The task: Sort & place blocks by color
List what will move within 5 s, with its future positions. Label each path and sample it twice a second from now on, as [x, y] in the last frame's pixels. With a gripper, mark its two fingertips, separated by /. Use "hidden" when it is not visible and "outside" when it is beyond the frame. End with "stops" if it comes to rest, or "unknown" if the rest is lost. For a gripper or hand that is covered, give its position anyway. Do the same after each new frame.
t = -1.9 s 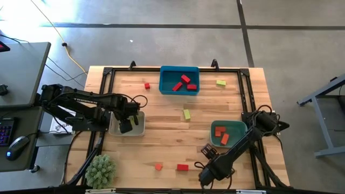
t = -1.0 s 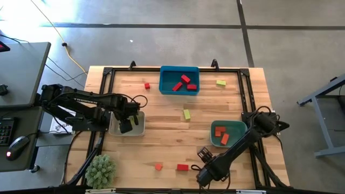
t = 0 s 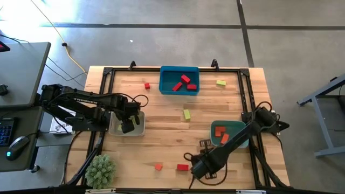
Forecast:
robot's left gripper: [127, 118]/[129, 124] [130, 118]/[131, 124] [139, 113]/[138, 120] [149, 101]/[150, 108] [153, 84]/[155, 91] [149, 74]/[152, 80] [140, 75]/[145, 80] [136, 76]/[141, 80] [136, 75]/[141, 80] [136, 75]/[141, 80] [139, 78]/[143, 82]
robot's right gripper: [205, 161]/[204, 157] [208, 132]/[210, 128] [220, 129]/[223, 127] [225, 134]/[227, 132] [225, 132]/[232, 126] [214, 112]/[221, 107] [191, 94]/[198, 90] [180, 99]/[187, 96] [183, 111]/[189, 108] [185, 119]/[191, 116] [186, 119]/[189, 118]

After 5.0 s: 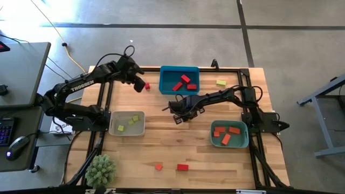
robot's left gripper: [139, 78]/[143, 82] [143, 86]/[146, 90] [145, 95]/[148, 97] [148, 105]/[152, 107] [153, 113]/[156, 114] [154, 113]/[158, 114] [156, 111]/[158, 112] [158, 110]/[158, 111] [149, 115]/[150, 116] [135, 121]/[136, 122] [129, 122]/[130, 123]
robot's right gripper: [186, 119]/[189, 118] [174, 121]/[177, 120] [163, 120]/[165, 117] [163, 120]/[164, 117] [163, 120]/[164, 116] [162, 119]/[164, 115] [161, 117]/[162, 113] [161, 114]/[162, 110] [161, 129]/[164, 120] [168, 144]/[170, 135] [173, 159]/[174, 149]

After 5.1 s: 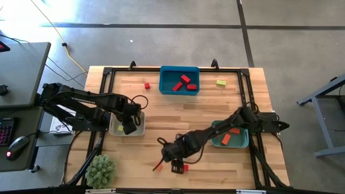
red rectangular block: [183, 168] hidden hidden hidden hidden hidden hidden hidden [181, 78] [182, 80] [182, 81]
robot's left gripper: [129, 122]/[129, 123] [128, 121]/[130, 125] [128, 121]/[130, 125] [131, 120]/[133, 124] [138, 116]/[139, 121] [141, 100]/[143, 105] [140, 84]/[142, 89] [137, 71]/[140, 75] [134, 67]/[137, 70] stops
robot's right gripper: [174, 162]/[175, 152] [180, 171]/[180, 161] [182, 172]/[183, 163] [183, 169]/[184, 163] [181, 163]/[182, 159] [176, 144]/[177, 141] [172, 116]/[173, 113] [174, 93]/[175, 90] [180, 81]/[181, 78] [187, 79]/[189, 72] [198, 77]/[201, 72]

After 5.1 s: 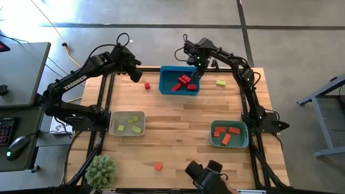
green rectangular block: [221, 83] [221, 83] [221, 83] [221, 83] [221, 83] [221, 83] [220, 84] [217, 82] hidden [190, 68] [180, 68]
robot's left gripper: [133, 66]/[137, 69] [133, 66]/[137, 69] [133, 66]/[137, 69] [135, 61]/[140, 64] [135, 61]/[140, 64] [135, 61]/[140, 64] [135, 61]/[140, 64] [135, 61]/[140, 64] [136, 61]/[142, 65] [141, 63]/[146, 67] [152, 74]/[156, 79]
robot's right gripper: [200, 76]/[203, 71] [205, 73]/[208, 68] [212, 72]/[216, 68] [219, 81]/[222, 77] [218, 84]/[221, 79] [218, 87]/[221, 82] [219, 86]/[220, 84] [214, 84]/[216, 82] [204, 74]/[206, 72] [188, 73]/[190, 71] [176, 73]/[178, 71]

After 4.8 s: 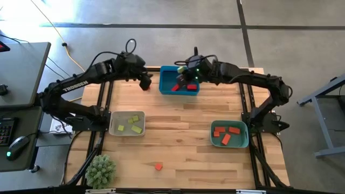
green rectangular block: [182, 69] [176, 67] [173, 68] [170, 70] [168, 72] [168, 72] [165, 73] [158, 78] [148, 88] [139, 96] hidden
robot's left gripper: [148, 70]/[152, 75] [157, 77]/[161, 83] [162, 74]/[166, 81] [164, 73]/[167, 80] [166, 72]/[170, 79] [170, 75]/[171, 77] [170, 75]/[171, 76] [165, 77]/[166, 78] [147, 89]/[148, 90] [133, 107]/[134, 108] [127, 119]/[127, 120]
robot's right gripper: [179, 74]/[182, 72] [173, 70]/[175, 69] [171, 69]/[174, 68] [167, 72]/[170, 71] [165, 74]/[167, 73] [166, 75]/[168, 73] [166, 75]/[167, 75] [165, 77]/[168, 75] [166, 71]/[172, 65] [170, 63]/[175, 57] [175, 58]/[181, 52]

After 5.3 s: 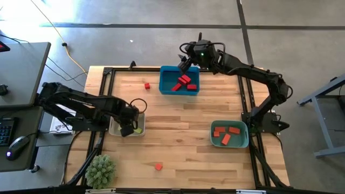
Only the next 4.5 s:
robot's left gripper: [128, 122]/[128, 123] [128, 123]/[129, 126] [132, 120]/[134, 124] [136, 100]/[139, 104] [144, 79]/[146, 83] [143, 67]/[146, 72] [146, 74]/[148, 80] [146, 77]/[149, 82] [146, 80]/[148, 85] [146, 81]/[148, 86]
robot's right gripper: [179, 55]/[184, 49] [182, 52]/[187, 47] [185, 50]/[190, 44] [185, 49]/[190, 44] [185, 49]/[191, 45] [185, 48]/[191, 46] [184, 50]/[191, 47] [185, 52]/[191, 50] stops

